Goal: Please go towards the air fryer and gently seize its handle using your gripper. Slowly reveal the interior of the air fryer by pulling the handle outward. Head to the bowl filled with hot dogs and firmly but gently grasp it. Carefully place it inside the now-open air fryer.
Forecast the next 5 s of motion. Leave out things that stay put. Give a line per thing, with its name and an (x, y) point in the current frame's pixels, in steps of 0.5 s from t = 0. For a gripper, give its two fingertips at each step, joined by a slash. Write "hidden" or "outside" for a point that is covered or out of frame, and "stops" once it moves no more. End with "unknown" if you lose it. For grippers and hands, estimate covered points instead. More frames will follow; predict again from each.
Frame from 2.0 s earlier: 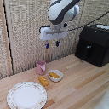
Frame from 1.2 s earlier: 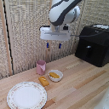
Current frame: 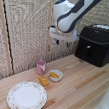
black air fryer basket: (95, 50) (95, 50) (95, 50) (95, 50) (95, 50) (95, 50) (95, 50) (95, 50) (95, 50) (94, 50) (92, 51)
gripper: (68, 46)/(59, 44) (72, 49)/(64, 46) (76, 50)/(69, 47) (82, 50)/(75, 47) (87, 51)/(80, 47) (91, 51)/(84, 48) (94, 52)/(87, 49) (91, 52)/(87, 50) (90, 52)/(87, 51) (89, 53)/(86, 52) (87, 54)/(84, 53)

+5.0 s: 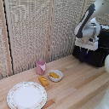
black air fryer basket: (92, 51) (90, 52) (89, 53) (86, 55) (84, 56) (82, 57) stops
gripper: (87, 54)/(84, 53) (85, 55)/(82, 54) (84, 57)/(80, 55) (80, 59)/(76, 58) (74, 61)/(71, 60) (75, 62)/(69, 59) (77, 58)/(70, 56) (77, 55)/(69, 54) (74, 55)/(64, 54) (71, 55)/(61, 55) (70, 60)/(60, 61)

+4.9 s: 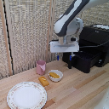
small white bowl: (56, 76) (56, 76) (56, 76) (56, 76) (56, 75) (56, 74) (57, 68) (61, 57) (62, 51) (63, 45) (67, 42)
toy hot dog: (54, 75) (54, 75) (54, 75) (54, 75) (55, 74) (54, 73) (56, 68) (60, 56) (61, 50) (62, 44) (66, 41)
gripper: (70, 59)/(60, 59) (69, 65)/(59, 66) (68, 70)/(59, 71) (68, 72)/(59, 74) (67, 75)/(60, 76) (63, 75)/(61, 75) (64, 67)/(64, 67) (67, 55)/(67, 55) (66, 49)/(66, 49) (67, 44)/(67, 44) (74, 42)/(74, 42)

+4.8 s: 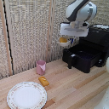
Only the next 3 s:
small white bowl: (64, 42) (71, 42) (78, 43) (79, 48) (80, 54) (79, 56) (78, 56)
toy hot dog: (63, 40) (70, 41) (77, 41) (79, 47) (79, 52) (79, 54) (77, 55)
gripper: (71, 43)/(71, 43) (78, 43)/(77, 43) (85, 44)/(85, 44) (87, 50)/(86, 49) (87, 56)/(86, 56) (87, 57)/(86, 57) (90, 56)/(84, 54)

